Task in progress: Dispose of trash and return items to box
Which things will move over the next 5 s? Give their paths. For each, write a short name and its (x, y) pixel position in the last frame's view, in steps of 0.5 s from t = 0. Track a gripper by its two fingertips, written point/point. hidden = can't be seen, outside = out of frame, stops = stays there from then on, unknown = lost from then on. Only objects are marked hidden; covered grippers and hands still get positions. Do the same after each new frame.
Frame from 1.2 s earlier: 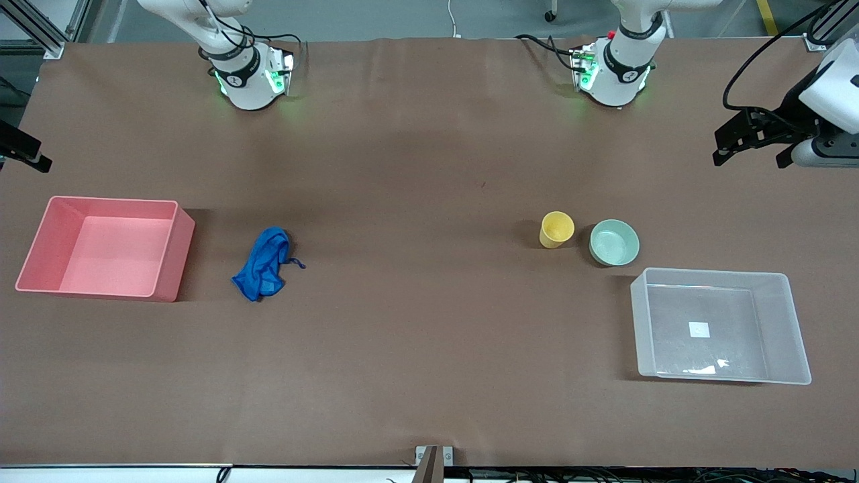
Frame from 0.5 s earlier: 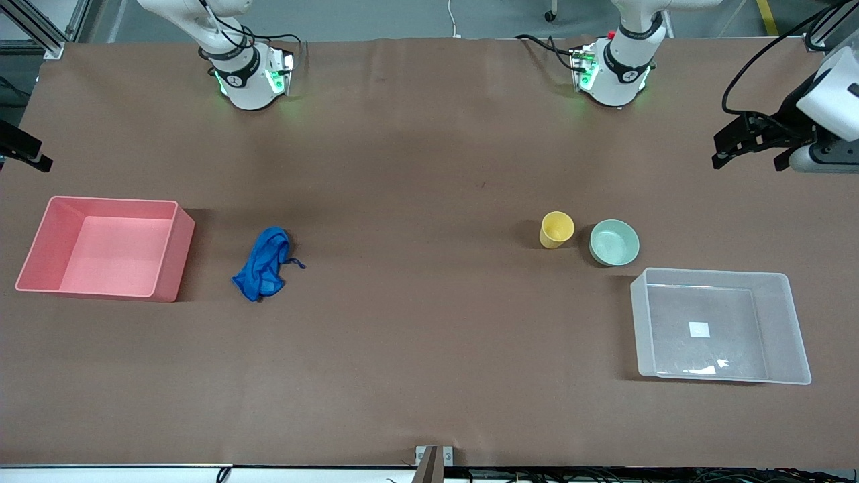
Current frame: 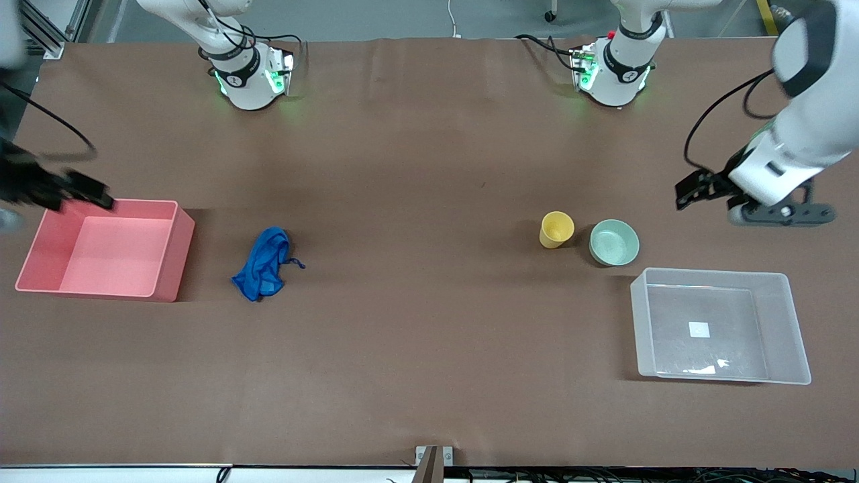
blue cloth: (264, 264) (264, 264) (264, 264) (266, 264) (216, 259) (94, 250) (100, 250) (132, 253) stops
green bowl: (613, 243) (613, 243) (613, 243) (613, 243) (619, 247) (661, 257) (694, 302) (692, 327) (681, 334) stops
robot's left gripper: (680, 205)/(727, 206) (645, 226)/(682, 227) (628, 236)/(660, 236) (623, 245)/(643, 245) (636, 252)/(638, 252) (683, 250)/(685, 250) (720, 311)/(721, 311) (711, 331)/(712, 331) (698, 337)/(701, 337) (711, 341)/(743, 341) (697, 248)/(745, 251)
robot's right gripper: (62, 206)/(111, 204) (203, 264)/(239, 260) (242, 271)/(274, 268) (254, 270)/(269, 268) (226, 265)/(232, 265) (51, 254)/(59, 253) (83, 258)/(90, 258) (116, 253)/(132, 251) (54, 250)/(97, 251) (11, 197)/(63, 201) outside/(48, 165)

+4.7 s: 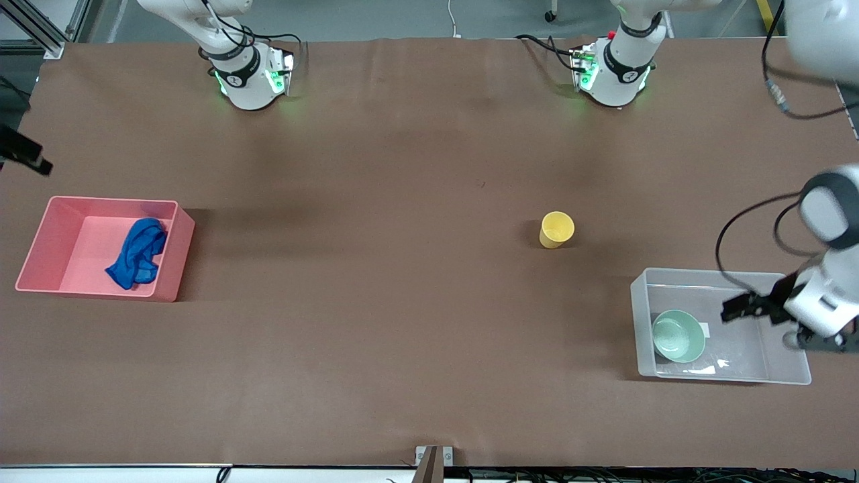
yellow cup: (556, 229) (556, 229) (556, 229) (556, 229) (559, 232) (623, 255) (684, 303) (690, 320) (689, 329) stops
robot's left gripper: (724, 317)/(768, 319) (654, 223)/(700, 227) (575, 226)/(611, 227) (560, 232)/(582, 233) (571, 234)/(572, 234) (629, 254)/(630, 254) (702, 306)/(703, 306) (705, 326)/(706, 326) (698, 335)/(716, 335) (730, 306)/(780, 311) (727, 176)/(784, 179)

